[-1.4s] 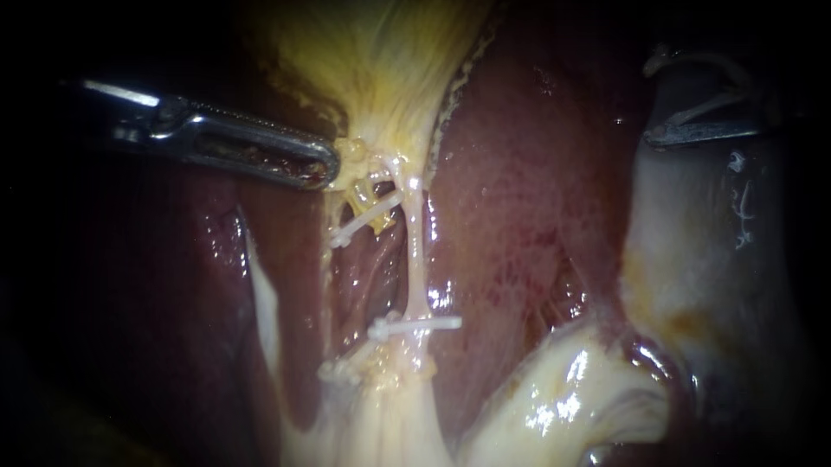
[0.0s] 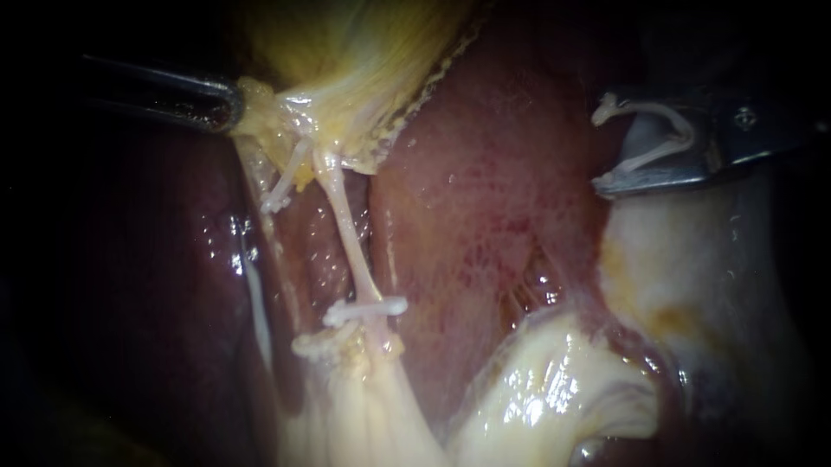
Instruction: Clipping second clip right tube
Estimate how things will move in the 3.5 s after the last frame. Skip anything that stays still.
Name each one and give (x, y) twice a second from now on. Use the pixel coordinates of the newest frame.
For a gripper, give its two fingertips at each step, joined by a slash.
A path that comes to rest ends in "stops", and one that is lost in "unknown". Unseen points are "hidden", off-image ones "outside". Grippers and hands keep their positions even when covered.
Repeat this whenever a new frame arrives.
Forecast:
white surgical clip: (647, 137) (574, 196) (491, 223) (434, 237) (388, 272) (367, 298) stops
left gripper: (241, 104)/(239, 115) (243, 106)/(240, 118) (244, 108)/(241, 119) (247, 109)/(244, 121) (250, 109)/(248, 121) (254, 110)/(251, 122) stops
right gripper: (604, 96)/(593, 187) (530, 156)/(519, 245) (452, 184)/(431, 266) (396, 205)/(375, 279) (352, 242)/(334, 312) (325, 275)/(318, 340) (323, 291)/(318, 337) (320, 306)/(318, 333)

